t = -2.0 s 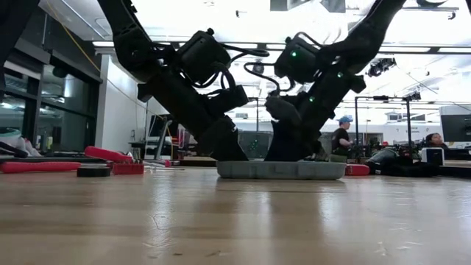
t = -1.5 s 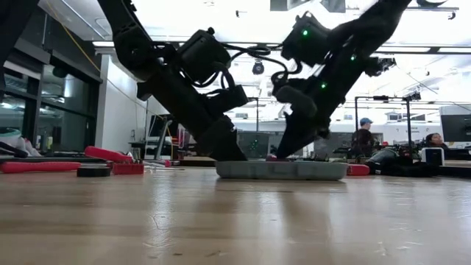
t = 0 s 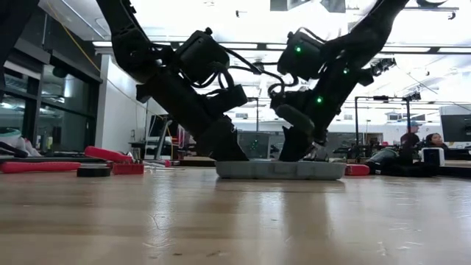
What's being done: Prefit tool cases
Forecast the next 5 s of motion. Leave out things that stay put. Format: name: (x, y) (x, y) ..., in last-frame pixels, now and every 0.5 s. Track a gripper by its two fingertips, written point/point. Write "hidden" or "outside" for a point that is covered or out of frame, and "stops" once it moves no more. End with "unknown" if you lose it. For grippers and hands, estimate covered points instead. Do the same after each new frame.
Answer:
gray plastic tool case: (280, 169) (279, 169) (277, 169) (275, 169) (270, 170) (270, 170) (271, 170) (272, 169) (272, 169) (278, 169) (277, 169)
small red bit holder: hidden (268, 160) (266, 160) (263, 160) (258, 160) (259, 160) (260, 161) (261, 162) (261, 160) (266, 161) (266, 162)
robot's left gripper: (248, 173)/(250, 176) (251, 168)/(253, 172) (253, 158)/(253, 165) (257, 156)/(257, 163) (243, 150)/(241, 157) (250, 158)/(247, 165) (259, 148)/(257, 155) (259, 154)/(257, 163) (256, 158)/(253, 166) (263, 169)/(260, 174) (257, 171)/(257, 172)
robot's right gripper: (278, 169)/(278, 169) (269, 174)/(269, 174) (270, 174)/(270, 174) (267, 173)/(267, 173) (266, 172)/(266, 172) (266, 172)/(266, 172) (266, 172)/(266, 172) stops

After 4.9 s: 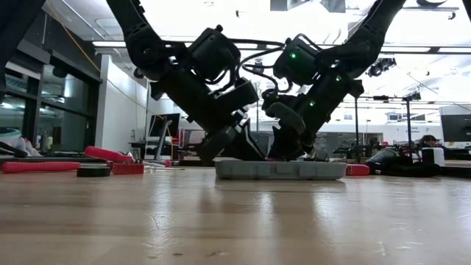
gray plastic tool case: (281, 169) (261, 169) (268, 169) (275, 169) (279, 169) (283, 169) (283, 169) (287, 170) (290, 172) (287, 174) (285, 174)
small red bit holder: (269, 162) (250, 160) (215, 164) (179, 167) (170, 170) stops
robot's left gripper: (258, 173)/(257, 174) (244, 159)/(244, 160) (209, 143)/(209, 143) (164, 171)/(164, 171) (163, 168)/(162, 174) (179, 131)/(179, 136) (227, 116)/(230, 118) (233, 158)/(236, 159) (239, 164)/(240, 165) (236, 121)/(238, 123) (228, 159)/(231, 162)
robot's right gripper: (263, 170)/(263, 170) (262, 166)/(262, 166) (275, 173)/(275, 173) (278, 178)/(278, 178) (276, 176)/(276, 176) (281, 146)/(281, 146) (289, 139)/(289, 139) (282, 153)/(282, 153) (283, 172)/(283, 172) (271, 162)/(271, 162) (255, 144)/(255, 144)

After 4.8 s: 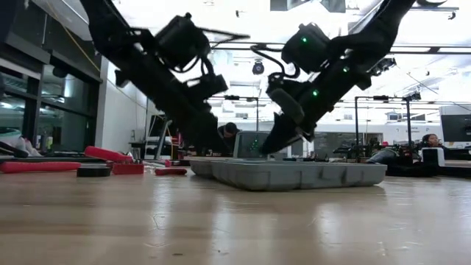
gray plastic tool case: (286, 174) (285, 173) (285, 173) (285, 173) (284, 173) (283, 173) (286, 173) (291, 173) stops
robot's left gripper: (230, 150)/(232, 153) (230, 159)/(232, 162) (228, 160)/(231, 162) (229, 160)/(231, 163) (231, 156)/(233, 159) (214, 142)/(216, 144) (216, 163)/(218, 165) (223, 162)/(226, 163) (231, 164)/(234, 166) (232, 172)/(235, 174) (233, 173)/(235, 175)
robot's right gripper: (260, 152)/(260, 152) (258, 146)/(258, 146) (257, 163)/(257, 163) (256, 158)/(256, 158) (260, 158)/(260, 158) (254, 152)/(257, 155) (256, 148)/(259, 153) (263, 151)/(267, 155) (271, 162)/(275, 165) (260, 164)/(264, 169) (260, 161)/(262, 166)

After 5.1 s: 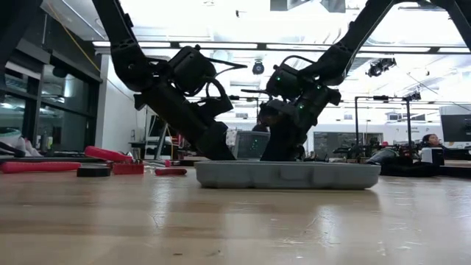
gray plastic tool case: (287, 174) (279, 174) (288, 174) (285, 175) (286, 176) (294, 176) (295, 176) (295, 176) (335, 179) (347, 180) (349, 180)
red tool with pale end: hidden (232, 144) (236, 147) (237, 147) (236, 149) (245, 136) hidden hidden hidden hidden hidden
robot's left gripper: (232, 173)/(235, 174) (234, 171)/(236, 173) (233, 172)/(236, 174) (239, 169)/(241, 171) (243, 160)/(245, 162) (250, 149)/(252, 151) (232, 155)/(235, 156) (228, 159)/(231, 160) (238, 167)/(241, 168) (240, 166)/(242, 168) (241, 161)/(244, 163)
robot's right gripper: (260, 161)/(262, 166) (249, 143)/(250, 151) (250, 147)/(251, 154) (249, 151)/(251, 157) (236, 146)/(240, 151) (230, 136)/(234, 142) (239, 137)/(244, 142) (256, 152)/(260, 155) (261, 159)/(265, 161) (254, 169)/(256, 170) (254, 165)/(255, 165)

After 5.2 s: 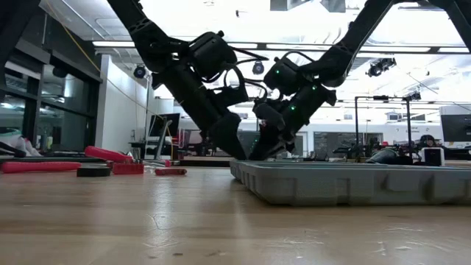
robot's left gripper: (244, 156)/(247, 157) (251, 145)/(255, 146) (258, 145)/(261, 145) (251, 161)/(255, 163) (245, 164)/(248, 166) (251, 156)/(254, 157) (251, 158)/(255, 159) (243, 162)/(247, 164) (236, 165)/(239, 167) (245, 155)/(248, 156) (247, 165)/(251, 166)
robot's right gripper: (249, 159)/(250, 160) (249, 158)/(252, 159) (262, 167)/(262, 167) (262, 167)/(262, 167) (264, 169)/(264, 169) (253, 162)/(253, 162) (252, 167)/(252, 167) (253, 169)/(253, 169) stops

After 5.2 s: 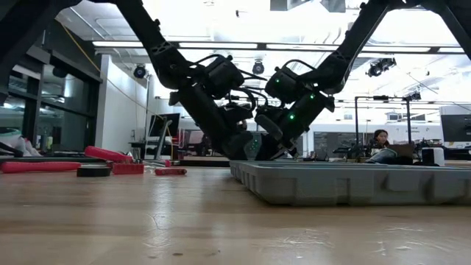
robot's left gripper: (245, 163)/(248, 165) (240, 161)/(244, 163) (245, 161)/(249, 162) (236, 168)/(240, 169) (238, 164)/(242, 165) (244, 172)/(248, 173) (238, 155)/(242, 156) (240, 159)/(244, 159) (236, 168)/(240, 169) (239, 131)/(242, 132) (205, 124)/(207, 124)
robot's right gripper: (255, 170)/(255, 170) (256, 172)/(256, 172) (256, 172)/(256, 172) (256, 172)/(256, 172) (256, 172)/(256, 172) (256, 171)/(256, 171) (256, 172)/(256, 172) (256, 171)/(256, 171) (258, 170)/(258, 170) (256, 149)/(256, 149) (276, 112)/(276, 112)

